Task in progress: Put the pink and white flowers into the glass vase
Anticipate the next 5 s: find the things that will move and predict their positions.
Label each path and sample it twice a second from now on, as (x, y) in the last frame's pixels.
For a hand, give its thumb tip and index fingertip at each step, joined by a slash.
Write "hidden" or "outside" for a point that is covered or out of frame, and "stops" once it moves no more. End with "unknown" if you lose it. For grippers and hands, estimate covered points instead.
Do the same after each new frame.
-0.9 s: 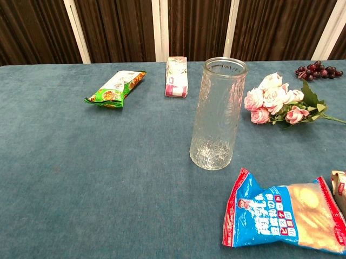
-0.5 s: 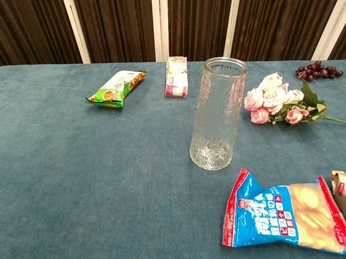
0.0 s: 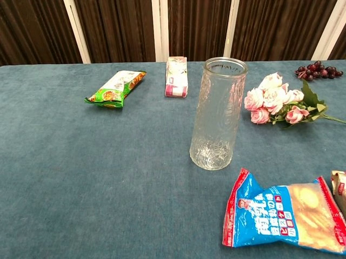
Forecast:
pink and white flower bouquet: (288, 103) (288, 103) (288, 103) (288, 103) (288, 103) (288, 103) (291, 104) (291, 98) (287, 31) (283, 13) (251, 11)
five-fingered robot hand: outside outside (345, 111)/(330, 72) (322, 118)/(304, 80) (299, 116)/(285, 79) (288, 120)/(280, 80) (284, 116)/(284, 85) (281, 104)/(283, 77) (267, 30)/(273, 6) outside outside

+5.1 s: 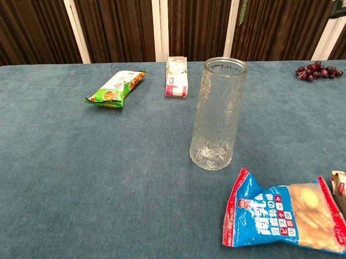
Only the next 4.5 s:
pink and white flower bouquet: (243, 11) (228, 24) (236, 20) (233, 26) (224, 36) stops
five-fingered robot hand: outside outside outside (227, 0)/(238, 0) (214, 2)/(227, 0) (209, 15)/(227, 3) (258, 36)/(272, 18) (321, 34)/(328, 23) outside outside

